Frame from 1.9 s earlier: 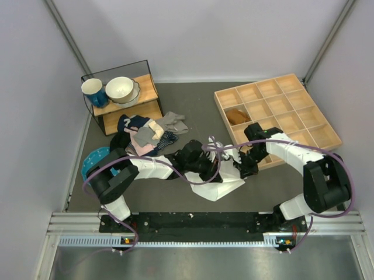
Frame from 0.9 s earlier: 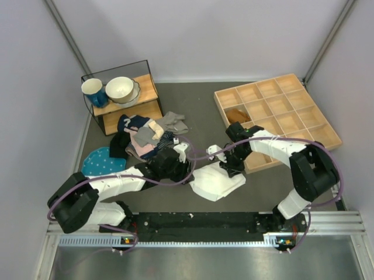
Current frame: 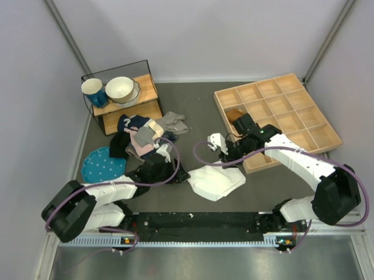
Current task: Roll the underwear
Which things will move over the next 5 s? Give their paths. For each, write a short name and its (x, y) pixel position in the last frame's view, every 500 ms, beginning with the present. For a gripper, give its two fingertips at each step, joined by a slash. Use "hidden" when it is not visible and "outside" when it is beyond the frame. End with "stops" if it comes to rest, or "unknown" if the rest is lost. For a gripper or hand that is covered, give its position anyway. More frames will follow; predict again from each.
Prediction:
white underwear: (216, 181) (208, 179) (201, 178) (196, 177) (195, 177) (195, 177) (194, 176) (194, 175) stops
robot's left gripper: (179, 176)/(190, 176) (187, 176)/(188, 176) (173, 172)/(173, 172) (163, 169)/(172, 168) (144, 141)/(162, 144) (134, 148)/(153, 154) (132, 147)/(152, 154) (133, 148)/(153, 155) (134, 148)/(153, 155) (144, 152)/(162, 159) (159, 175)/(172, 175)
robot's right gripper: (223, 167)/(222, 163) (222, 169)/(222, 165) (223, 173)/(223, 169) (223, 193)/(218, 185) (217, 190)/(213, 185) (214, 188)/(214, 188) (213, 185)/(213, 185) (208, 173)/(208, 173) (207, 167)/(207, 166) (209, 159)/(209, 152) (197, 167)/(195, 158)

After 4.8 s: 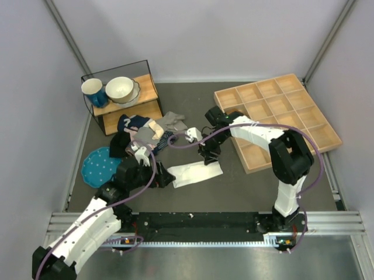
white underwear: (195, 173) (195, 173) (195, 173) (196, 170) (197, 165) (199, 165) (200, 166) stops
robot's left gripper: (161, 176)/(174, 177) (154, 167)/(168, 168) (153, 168)/(168, 168) (154, 168)/(167, 168) (157, 169)/(170, 169) (160, 168)/(173, 167) (174, 170)/(184, 176) (191, 180)/(200, 197) (181, 177)/(192, 191) (180, 177)/(192, 191) (184, 179)/(194, 194)
robot's right gripper: (204, 164)/(203, 155) (192, 170)/(190, 161) (191, 170)/(190, 164) (190, 170)/(190, 170) (196, 159)/(196, 159) (205, 161)/(205, 161) (206, 151)/(216, 152) (227, 182)/(218, 165) (219, 188)/(211, 181) (220, 190)/(213, 185) (220, 189)/(214, 184)

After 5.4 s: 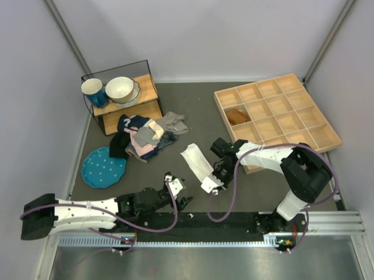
white underwear: (201, 167) (201, 167) (201, 167) (200, 166) (200, 165) (199, 163) (198, 162) stops
robot's left gripper: (185, 180)/(194, 196) (187, 182)/(195, 199) (192, 182)/(199, 199) (175, 160)/(191, 174) (163, 156)/(180, 167) (189, 182)/(196, 199) (204, 177)/(212, 193) (209, 178)/(213, 184) (209, 180)/(209, 180) (208, 179)/(208, 179) (206, 178)/(206, 178)
robot's right gripper: (218, 187)/(216, 185) (215, 184)/(215, 184) (214, 182)/(214, 182) (215, 182)/(215, 182) (213, 179)/(213, 179) (212, 178)/(212, 178) (211, 177)/(211, 177) (211, 177)/(211, 177) (211, 177)/(211, 177) (211, 173)/(210, 171) (216, 167)/(214, 164)

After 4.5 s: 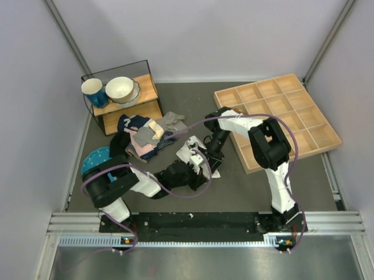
white underwear: (198, 161) (197, 160) (196, 160) (195, 159) (195, 159) (197, 162) (208, 175) (206, 170) stops
robot's left gripper: (208, 179)/(208, 179) (207, 178)/(207, 178) (204, 177)/(204, 177) (204, 177)/(204, 177) (202, 175)/(204, 175) (184, 171)/(188, 172) (186, 164)/(191, 171) (179, 156)/(186, 162) (188, 173)/(193, 182) (209, 181)/(212, 192) (207, 179)/(211, 188)
robot's right gripper: (211, 173)/(210, 171) (216, 166)/(214, 164) (212, 183)/(211, 181) (210, 177)/(207, 173) (209, 175)/(207, 172) (209, 175)/(208, 175) (218, 189)/(218, 189) (216, 184)/(216, 184) (214, 182)/(214, 182) stops

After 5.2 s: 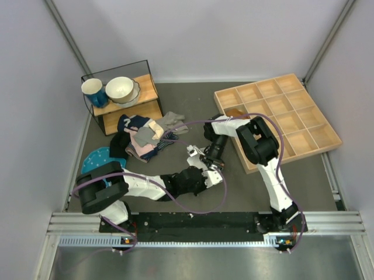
robot's left gripper: (208, 182)/(208, 184) (207, 181)/(207, 181) (206, 180)/(206, 180) (205, 178)/(205, 178) (201, 177)/(203, 177) (191, 175)/(195, 182) (199, 176)/(203, 186) (197, 169)/(204, 182) (171, 153)/(185, 161) (187, 168)/(195, 184) (183, 164)/(197, 181)
robot's right gripper: (214, 182)/(214, 182) (214, 171)/(213, 168) (222, 166)/(220, 162) (213, 180)/(209, 174) (210, 176)/(209, 176) (212, 181)/(212, 181) stops

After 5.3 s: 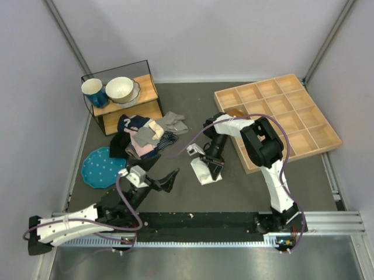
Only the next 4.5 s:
robot's left gripper: (161, 155)/(179, 168) (182, 169)/(192, 183) (208, 176)/(212, 193) (209, 171)/(213, 187) (210, 179)/(210, 179) (209, 178)/(209, 178) (209, 176)/(209, 176) (208, 174)/(208, 175) (203, 170)/(206, 172) (183, 167)/(188, 173)
robot's right gripper: (214, 179)/(214, 179) (214, 179)/(214, 179) (214, 179)/(214, 179) (214, 179)/(214, 179) (214, 179)/(214, 178) (218, 156)/(218, 153) (223, 160)/(221, 154) (215, 177)/(211, 169) (213, 172)/(212, 172) (216, 173)/(216, 172)

